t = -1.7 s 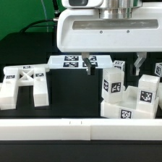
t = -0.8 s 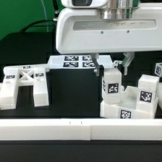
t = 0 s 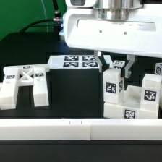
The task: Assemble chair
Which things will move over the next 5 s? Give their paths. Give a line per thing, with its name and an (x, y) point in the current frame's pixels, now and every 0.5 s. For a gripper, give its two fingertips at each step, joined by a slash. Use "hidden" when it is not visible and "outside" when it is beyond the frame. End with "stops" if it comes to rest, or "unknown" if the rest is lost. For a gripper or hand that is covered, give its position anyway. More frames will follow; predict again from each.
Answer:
white chair leg: (113, 86) (116, 86) (119, 86) (120, 86) (120, 86) (120, 86) (119, 86) (120, 86) (120, 86) (123, 86) (124, 86)
white chair seat: (132, 102) (134, 102) (136, 101) (136, 101) (136, 101) (136, 101) (136, 101) (136, 101) (137, 100) (138, 99) (138, 99)
gripper: (108, 73)/(122, 75) (115, 72)/(125, 76) (112, 70)/(131, 78) (108, 72)/(139, 77) (105, 73)/(140, 75) (103, 75)/(136, 74) (112, 75)/(127, 74) (112, 74)/(127, 75) (115, 73)/(127, 76) (121, 72)/(130, 77) (113, 72)/(140, 79)

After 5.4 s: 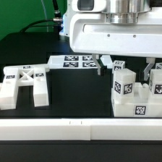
white chair leg: (124, 86) (124, 86) (124, 86) (123, 86) (123, 86) (123, 85) (123, 85) (123, 85) (123, 84) (123, 83) (123, 82)
white chair seat: (138, 99) (138, 99) (138, 99) (138, 100) (138, 99) (138, 98) (138, 98) (138, 98) (138, 97) (137, 96) (137, 95)
gripper: (106, 75)/(140, 78) (106, 77)/(140, 76) (108, 78)/(137, 76) (115, 77)/(130, 77) (116, 76)/(131, 78) (119, 75)/(132, 78) (123, 74)/(131, 79) (119, 72)/(138, 82) (112, 75)/(144, 80) (108, 77)/(143, 78) (105, 79)/(137, 77)

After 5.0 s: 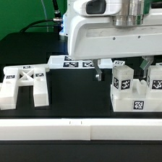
white chair leg: (123, 82) (123, 82) (122, 82) (120, 82) (118, 82) (116, 83) (116, 83) (116, 83) (116, 83) (116, 83) (114, 83)
white chair seat: (137, 95) (136, 95) (136, 95) (135, 96) (134, 97) (133, 97) (133, 97) (133, 97) (133, 97) (132, 97) (130, 96)
gripper: (105, 79)/(137, 77) (107, 79)/(137, 75) (116, 78)/(130, 77) (111, 77)/(126, 78) (105, 76)/(128, 79) (99, 67)/(132, 69) (102, 68)/(134, 70) (102, 78)/(132, 81) (99, 88)/(128, 91) (97, 92)/(126, 96) (104, 93)/(119, 95)

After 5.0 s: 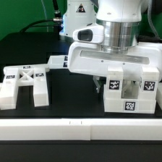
white chair leg: (114, 83) (115, 78) (111, 58) (103, 68) (90, 80) (83, 89) (82, 95) (84, 95) stops
white chair seat: (130, 96) (130, 91) (127, 72) (120, 74) (108, 79) (101, 79) (99, 77) (100, 76) (101, 76) stops
gripper: (104, 93)/(119, 95) (104, 90)/(119, 92) (100, 70)/(115, 71) (95, 67)/(110, 69) (81, 68)/(97, 70) (80, 61)/(94, 63) (74, 63)/(97, 66) (71, 63)/(99, 67) (70, 65)/(98, 69) (71, 68)/(101, 71) (70, 73)/(101, 74)

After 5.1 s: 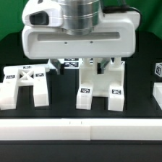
white chair leg: (85, 95) (85, 95) (85, 95) (85, 95) (85, 95) (85, 95) (85, 95) (85, 95) (88, 94) (90, 93) (90, 93)
white chair seat: (102, 76) (102, 76) (102, 76) (102, 76) (102, 76) (102, 76) (102, 76) (101, 76) (106, 76) (109, 75) (109, 75)
gripper: (66, 73)/(98, 72) (57, 74)/(89, 73) (37, 74)/(68, 70) (34, 74)/(65, 70) (20, 75)/(51, 73) (18, 82)/(48, 78) (20, 83)/(50, 80) (23, 90)/(53, 87) (31, 91)/(60, 88) (26, 88)/(56, 84) (22, 86)/(51, 83)

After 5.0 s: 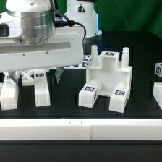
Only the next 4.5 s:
white chair backrest: (26, 84) (26, 84) (26, 84) (26, 84) (26, 84) (26, 84) (26, 85) (27, 85) (27, 85) (30, 72)
gripper: (22, 86)/(51, 83) (20, 88)/(49, 84) (21, 89)/(50, 85) (25, 88)/(54, 84) (26, 90)/(55, 85) (27, 94)/(55, 90) (28, 95)/(56, 91) (33, 94)/(50, 92) (35, 94)/(48, 92) (38, 84)/(51, 82)

